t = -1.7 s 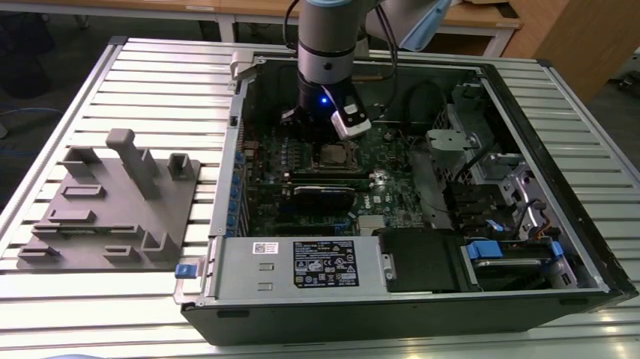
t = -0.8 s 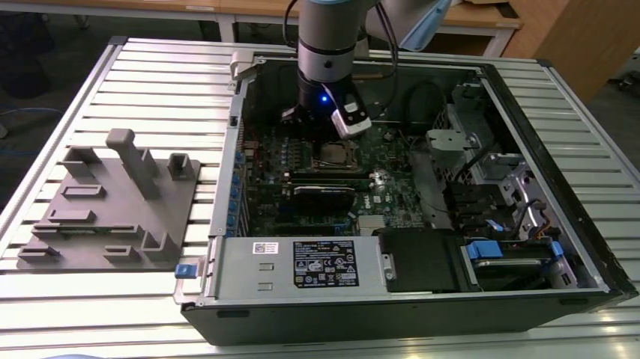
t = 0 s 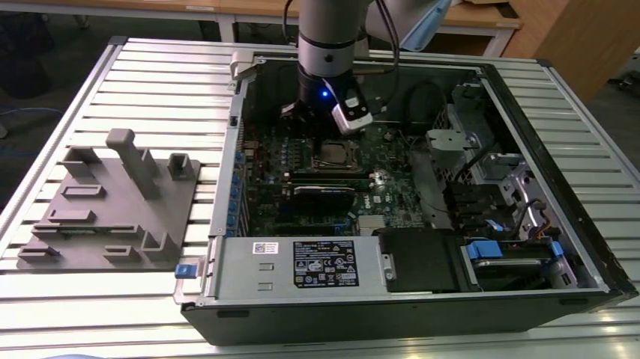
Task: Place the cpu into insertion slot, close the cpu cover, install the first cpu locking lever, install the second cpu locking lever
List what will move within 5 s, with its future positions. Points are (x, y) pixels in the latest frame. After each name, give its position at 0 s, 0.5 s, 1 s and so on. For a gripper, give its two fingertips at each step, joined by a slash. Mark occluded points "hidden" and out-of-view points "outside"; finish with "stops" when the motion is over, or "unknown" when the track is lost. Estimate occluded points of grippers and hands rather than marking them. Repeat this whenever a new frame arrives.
gripper: (316, 153)/(316, 153) (318, 153)/(318, 153) (325, 153)/(325, 153) stops

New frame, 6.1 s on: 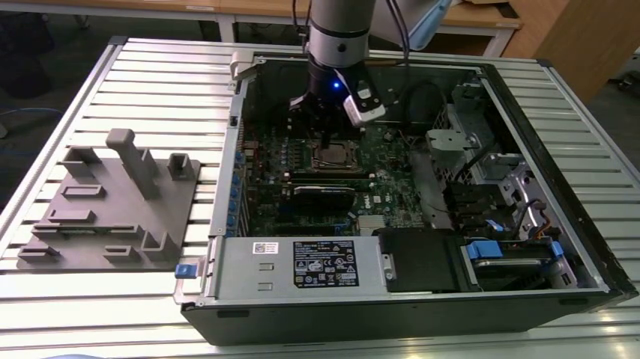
gripper: (324, 147)/(324, 147) (318, 147)/(318, 147) (313, 147)/(313, 147) (313, 146)/(313, 146) (312, 146)/(312, 146) (308, 146)/(308, 146) (308, 145)/(308, 145) (308, 144)/(308, 144) (303, 144)/(302, 144) stops

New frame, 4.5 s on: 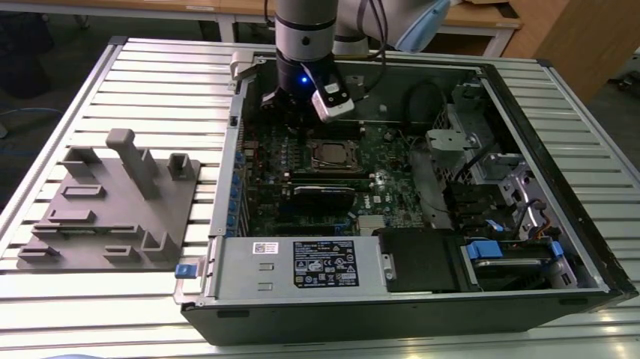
gripper: (301, 144)/(301, 144) (301, 142)/(301, 142) (299, 142)/(299, 142) (294, 142)/(294, 142) (294, 139)/(294, 139) (293, 137)/(293, 137) (293, 135)/(293, 135) (293, 133)/(293, 133) (293, 132)/(293, 132) (292, 130)/(292, 130) (292, 127)/(292, 127)

